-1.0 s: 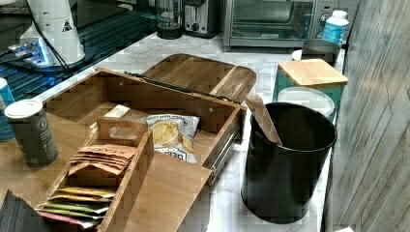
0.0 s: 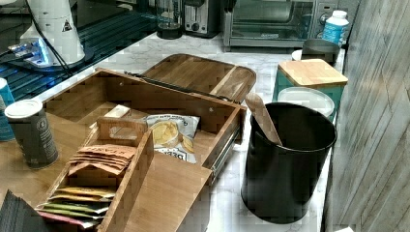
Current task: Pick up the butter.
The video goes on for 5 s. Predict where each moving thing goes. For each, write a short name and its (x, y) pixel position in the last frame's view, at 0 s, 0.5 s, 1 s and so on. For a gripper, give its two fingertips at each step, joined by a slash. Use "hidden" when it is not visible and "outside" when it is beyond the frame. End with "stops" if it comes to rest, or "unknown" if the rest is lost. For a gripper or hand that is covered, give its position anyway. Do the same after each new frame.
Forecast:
stick of butter: (110, 122) (110, 122) (110, 122) (110, 122) (110, 122) (110, 122) (111, 123) (112, 123) (113, 124) (105, 107) (92, 77)
black robot gripper: (191, 4)/(229, 12) (164, 21)/(204, 28) (138, 37)/(179, 44) (123, 53)/(168, 60) (109, 73)/(154, 79) (97, 97)/(137, 105) (91, 114)/(125, 121) (97, 119)/(122, 126) (103, 125)/(120, 130) (99, 108)/(112, 113) (87, 77)/(102, 82)

